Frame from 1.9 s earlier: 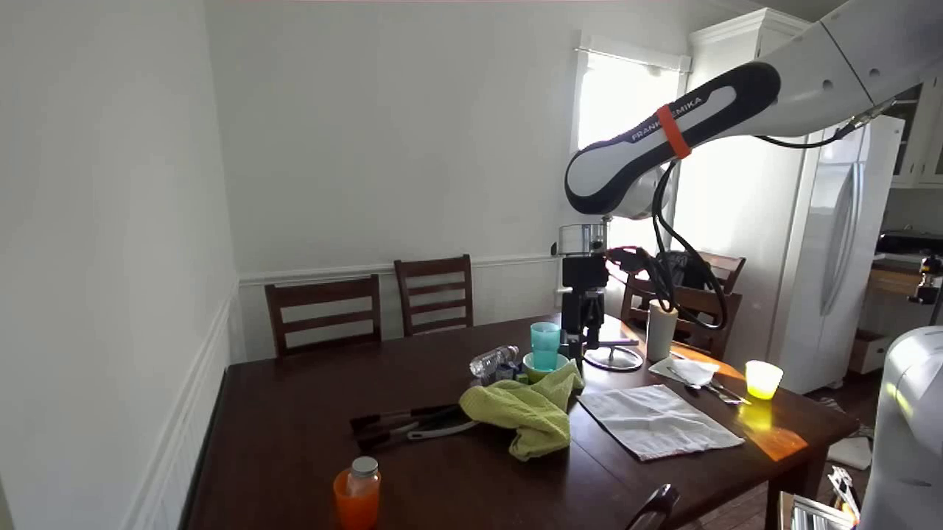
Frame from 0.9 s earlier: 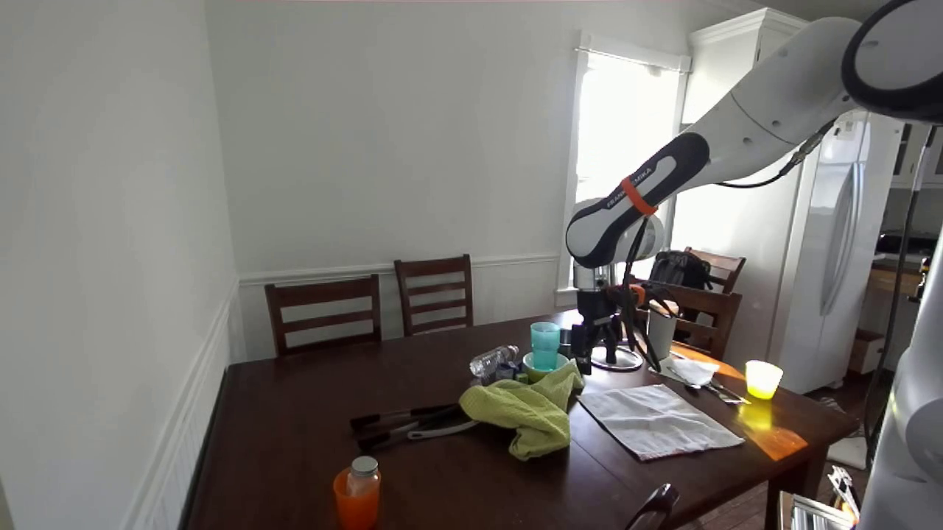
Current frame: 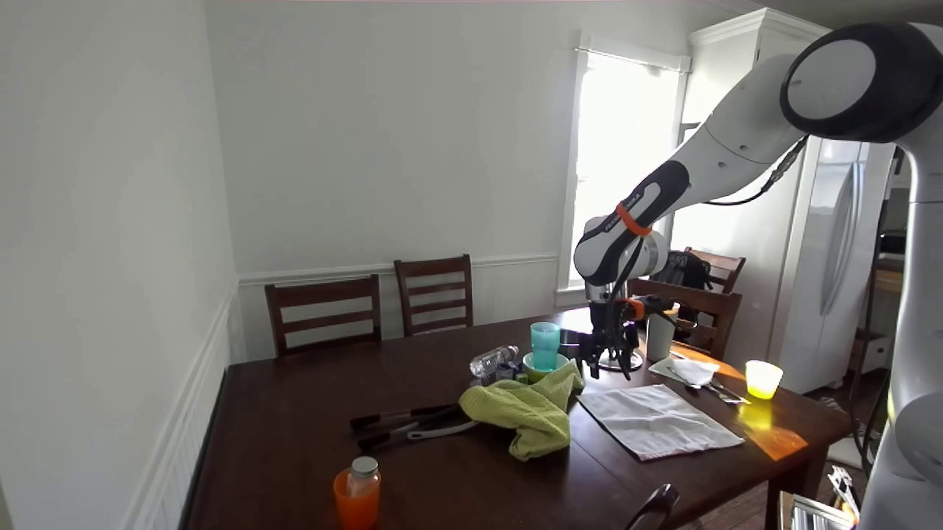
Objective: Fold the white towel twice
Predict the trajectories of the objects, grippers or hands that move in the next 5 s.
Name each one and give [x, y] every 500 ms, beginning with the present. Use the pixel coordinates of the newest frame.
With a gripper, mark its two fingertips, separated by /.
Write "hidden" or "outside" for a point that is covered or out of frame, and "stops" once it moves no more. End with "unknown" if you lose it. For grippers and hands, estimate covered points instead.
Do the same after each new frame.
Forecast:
gripper: [626, 368]/[597, 377] [641, 374]/[607, 380] [645, 383]/[610, 388] [640, 383]/[606, 388] [622, 392]/[589, 395] [610, 395]/[578, 396] [601, 395]/[570, 395] [594, 396]/[572, 396] [586, 396]/[582, 396] [591, 390]/[588, 390] [597, 381]/[594, 381]

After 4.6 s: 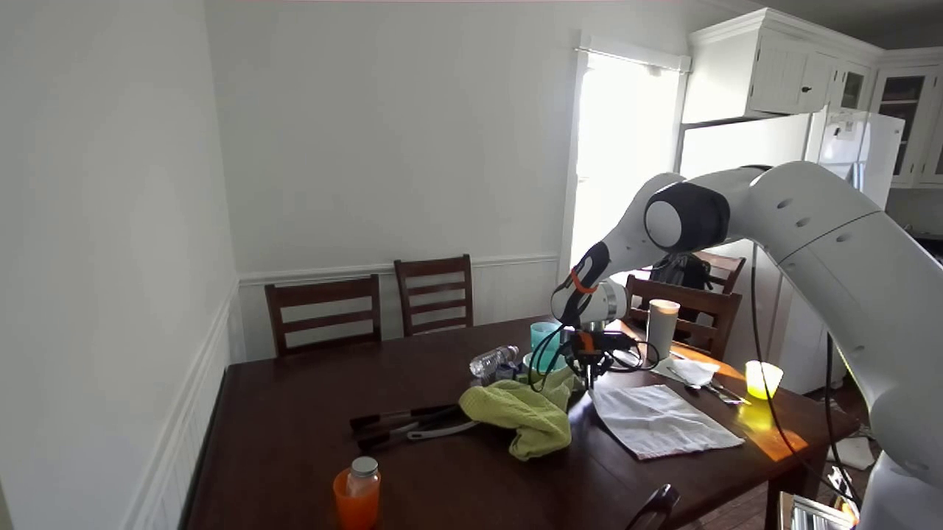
white towel: [662, 421] [663, 421] [667, 422] [673, 423] [678, 423] [683, 424] [688, 425] stops
gripper: [591, 387]/[589, 387] [601, 382]/[598, 382] [632, 385]/[628, 385] [655, 391]/[651, 391] [674, 390]/[670, 390] [688, 398]/[685, 399] [707, 404]/[704, 405] [714, 412]/[710, 413] [723, 413]/[719, 413] [730, 412]/[713, 417] [731, 407]/[693, 413]

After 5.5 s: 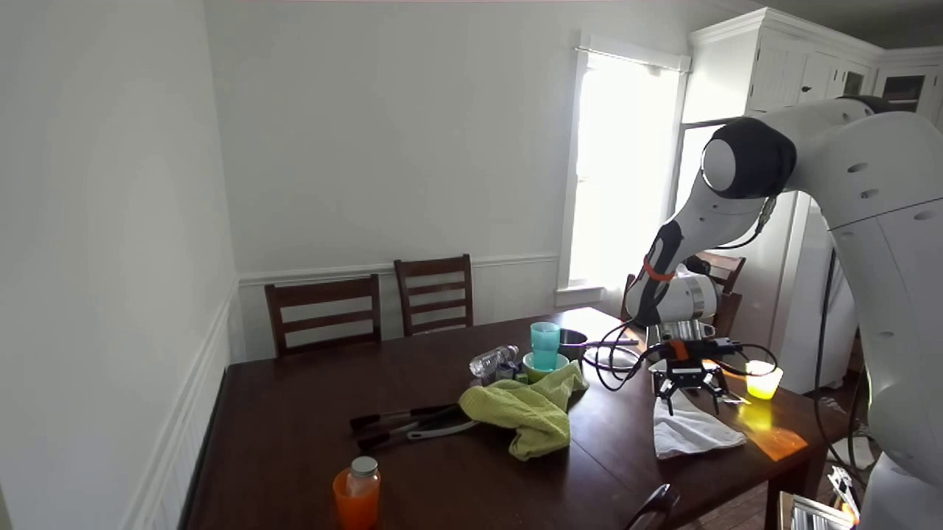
gripper: [716, 413]/[675, 414] [691, 427]/[649, 424] [685, 441]/[642, 437] [679, 454]/[642, 451] [667, 458]/[654, 457] [659, 452]/[656, 452] [657, 424]/[655, 423] [660, 394]/[658, 394] [674, 384]/[671, 384] stops

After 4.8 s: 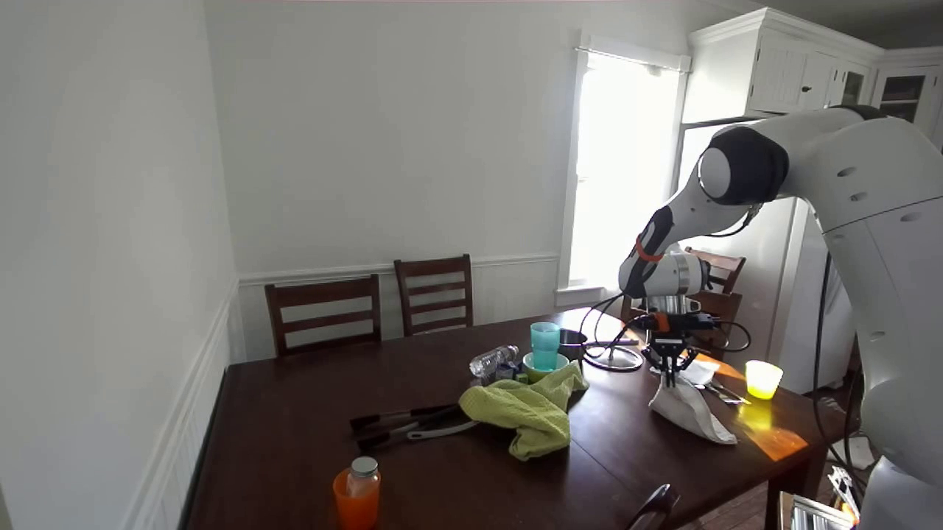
gripper: [673, 386]/[671, 386] [681, 386]/[679, 386] [687, 385]/[685, 385] [689, 387]/[686, 387] [688, 388]/[686, 388] [692, 386]/[684, 386] [700, 379]/[676, 381] [700, 374]/[671, 377] [701, 367]/[668, 370] [717, 338]/[682, 341] [722, 315]/[685, 317]

